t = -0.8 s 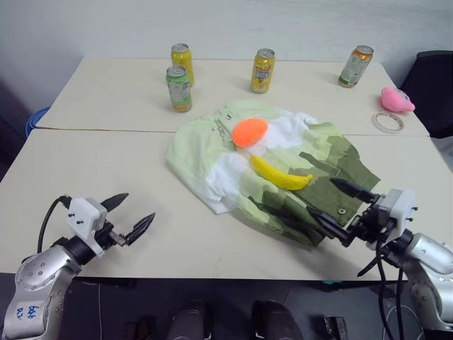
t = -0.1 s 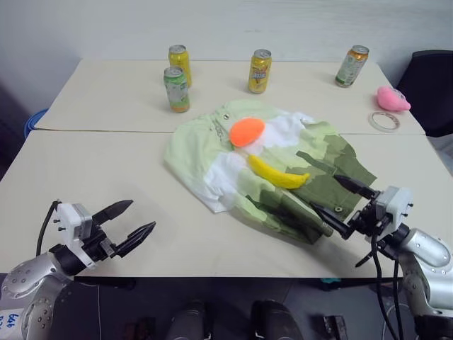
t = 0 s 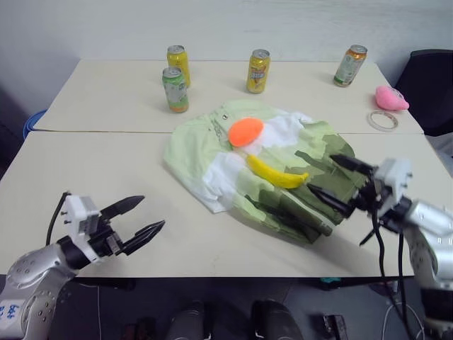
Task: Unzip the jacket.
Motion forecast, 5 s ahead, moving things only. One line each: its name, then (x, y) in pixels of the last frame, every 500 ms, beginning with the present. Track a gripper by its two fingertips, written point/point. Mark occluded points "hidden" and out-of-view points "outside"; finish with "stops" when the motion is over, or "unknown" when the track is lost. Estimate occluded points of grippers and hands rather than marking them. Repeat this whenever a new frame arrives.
yellow banana: (276, 176) (276, 176) (276, 176) (275, 174) (301, 170) (349, 175) (397, 179) (413, 180) stops
green and white jacket: (265, 169) (265, 169) (265, 169) (265, 169) (265, 169) (265, 169) (265, 169) (270, 168) (275, 175) (271, 204) (272, 217)
orange plush zipper pull: (246, 132) (246, 132) (246, 132) (246, 132) (246, 132) (246, 132) (246, 132) (250, 132) (251, 142) (243, 179) (240, 192)
left gripper: (145, 197)/(165, 221) (170, 195)/(187, 224) (181, 192)/(197, 223) (186, 190)/(201, 221) (181, 183)/(195, 213) (165, 169)/(181, 198) (150, 155)/(167, 182) (171, 152)/(182, 176) (198, 178)/(202, 193) (202, 253)/(208, 263) (199, 268)/(203, 284)
right gripper: (330, 157)/(306, 185) (288, 167)/(282, 181) (287, 169)/(286, 180) (285, 170)/(281, 184) (287, 171)/(278, 189) (289, 175)/(283, 202) (292, 179)/(287, 215) (275, 185)/(267, 213) (266, 202)/(257, 215) (298, 244)/(293, 254) (320, 251)/(326, 273)

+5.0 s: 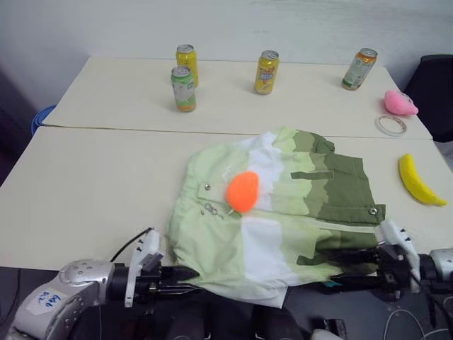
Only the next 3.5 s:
orange plush zipper pull: (240, 192) (240, 192) (232, 196) (271, 192) (376, 179) (442, 169) (426, 188) (436, 203)
left gripper: (200, 274)/(204, 289) (184, 186)/(190, 218) (196, 190)/(200, 221) (202, 194)/(206, 223) (198, 195)/(205, 224) (188, 194)/(197, 221) (183, 199)/(193, 226) (161, 196)/(171, 227)
right gripper: (323, 256)/(330, 278) (280, 176)/(270, 200) (249, 190)/(244, 201) (274, 193)/(272, 196) (380, 182)/(380, 186) (447, 174)/(449, 179) (447, 191)/(425, 195) (369, 144)/(350, 181)

